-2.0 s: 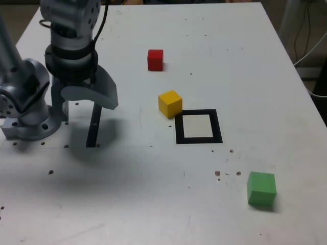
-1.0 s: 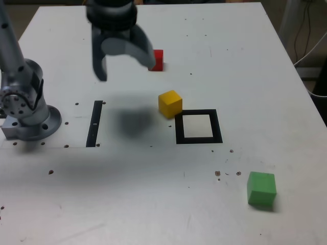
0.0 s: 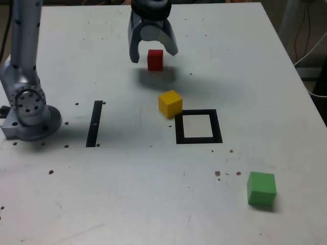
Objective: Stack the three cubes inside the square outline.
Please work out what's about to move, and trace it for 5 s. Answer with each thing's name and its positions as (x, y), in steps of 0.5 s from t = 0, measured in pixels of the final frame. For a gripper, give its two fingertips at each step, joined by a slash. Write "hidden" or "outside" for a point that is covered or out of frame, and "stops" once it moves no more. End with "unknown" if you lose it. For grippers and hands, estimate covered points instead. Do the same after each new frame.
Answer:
red cube: (155, 60) (155, 60) (156, 60) (155, 59) (154, 59) (168, 72) (181, 86) (193, 105) (196, 117) (198, 120) (198, 120)
gripper: (171, 62)/(138, 57) (170, 69)/(142, 63) (171, 67)/(149, 62) (163, 68)/(148, 64) (159, 66)/(149, 63) (171, 73)/(159, 69) (187, 94)/(173, 90) (200, 114)/(186, 111) (204, 126)/(188, 122) (226, 134)/(188, 126) (225, 108)/(177, 102)

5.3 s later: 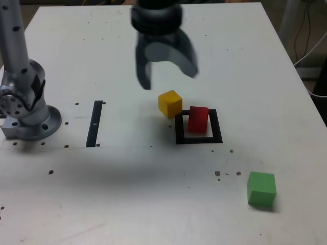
yellow cube: (170, 104) (170, 104) (170, 104) (170, 104) (167, 105) (168, 97) (179, 86) (189, 91) (195, 103) (198, 105) (201, 103)
gripper: (200, 83)/(153, 82) (183, 82)/(142, 85) (190, 93)/(153, 100) (183, 104)/(156, 108) (176, 108)/(157, 111) (165, 105)/(159, 106) (176, 78)/(169, 77) (193, 99)/(185, 97) (197, 106)/(189, 104) (211, 113)/(189, 108) (217, 109)/(192, 104)

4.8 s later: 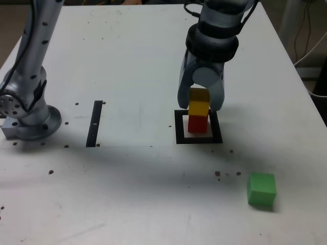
green cube: (262, 189) (262, 189) (262, 189) (262, 189) (262, 189) (262, 189) (262, 189) (262, 189) (259, 182) (255, 176) (252, 169)
gripper: (214, 109)/(190, 104) (215, 111)/(190, 105) (229, 108)/(183, 99) (248, 98)/(195, 92) (269, 156)/(208, 146) (280, 191)/(221, 180) (282, 203)/(229, 189) (279, 194)/(239, 184) (275, 202)/(240, 194) (255, 195)/(244, 192) (248, 175)/(243, 174)

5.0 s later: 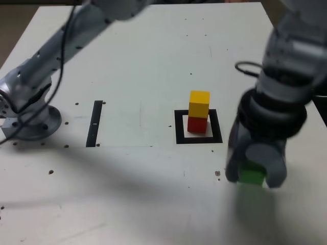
green cube: (252, 169) (235, 137) (217, 105) (199, 73) (197, 79) (195, 85) (195, 89) (198, 90) stops
gripper: (248, 175)/(243, 174) (197, 79)/(192, 78) (185, 53)/(180, 52) (197, 79)/(193, 79) (197, 88)/(190, 87) (201, 94)/(189, 92) (226, 102)/(186, 94) (235, 101)/(187, 91) (223, 95)/(173, 85) (174, 81)/(124, 71) (125, 94)/(79, 83)

